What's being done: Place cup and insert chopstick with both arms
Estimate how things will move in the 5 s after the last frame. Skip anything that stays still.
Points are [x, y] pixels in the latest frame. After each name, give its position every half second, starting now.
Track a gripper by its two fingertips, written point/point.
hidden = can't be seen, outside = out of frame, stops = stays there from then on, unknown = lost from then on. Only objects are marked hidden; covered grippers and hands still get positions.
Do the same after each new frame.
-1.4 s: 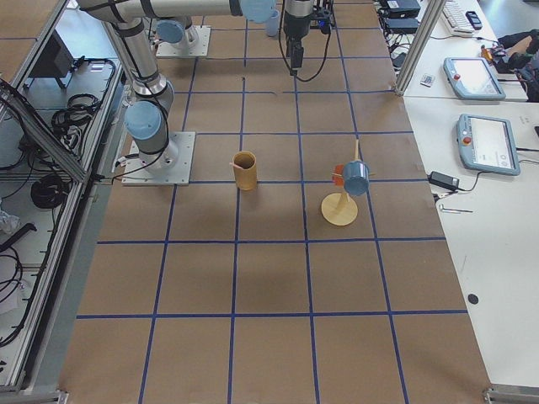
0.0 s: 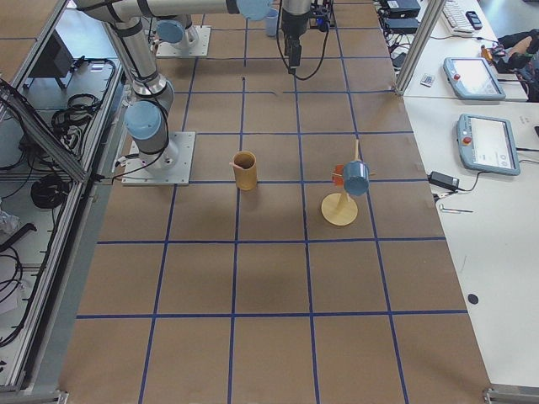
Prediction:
right gripper (near arm): [291, 74]/[291, 72] [291, 74]/[291, 71] [291, 73]/[291, 71] [290, 79]/[289, 76] [287, 94]/[285, 89] [266, 125]/[259, 111] [247, 149]/[239, 130] [239, 159]/[233, 143] [231, 168]/[227, 156] stops
left gripper (far arm): outside outside outside outside outside [271, 13]/[271, 8] [271, 14]/[271, 9] [271, 14]/[271, 10] [271, 15]/[271, 11] [270, 22]/[270, 18] [267, 31]/[267, 27]

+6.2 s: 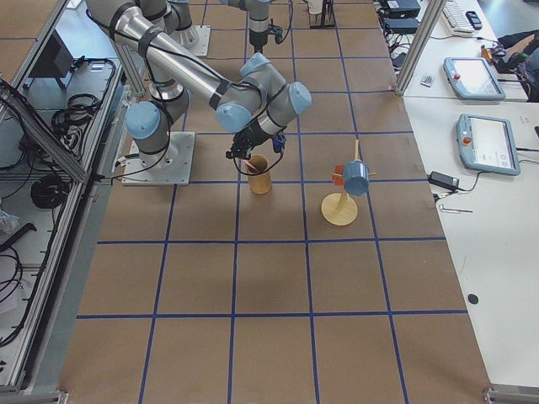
wooden cylindrical holder: [259, 174] [260, 173] [263, 171] [269, 170] [274, 169] stops
pink chopstick: [253, 168] [255, 165] [260, 157] [273, 138] [286, 119] [289, 91] [292, 62] hidden hidden hidden hidden
right gripper (near arm): [229, 157]/[227, 155] [230, 153]/[228, 150] [233, 144]/[232, 141] [246, 123]/[244, 121] [259, 103]/[257, 100] [272, 73]/[270, 70] [285, 42]/[283, 40] [274, 46]/[273, 44] [261, 52]/[261, 50] [255, 57]/[255, 54] [253, 59]/[253, 56]

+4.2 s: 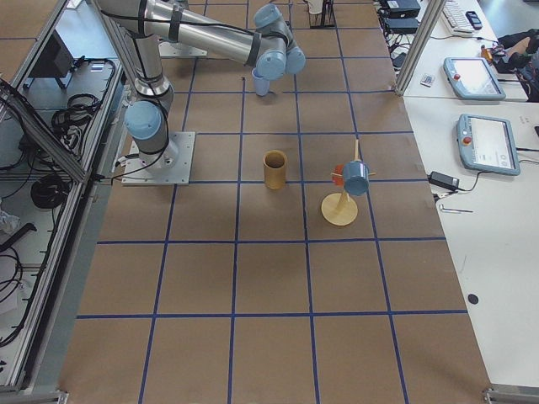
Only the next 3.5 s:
right gripper (near arm): [257, 55]/[257, 52] [254, 58]/[255, 54] [252, 61]/[252, 57] [259, 65]/[259, 61] [270, 71]/[268, 65] [279, 74]/[277, 69] [284, 74]/[283, 70] [289, 73]/[289, 70]

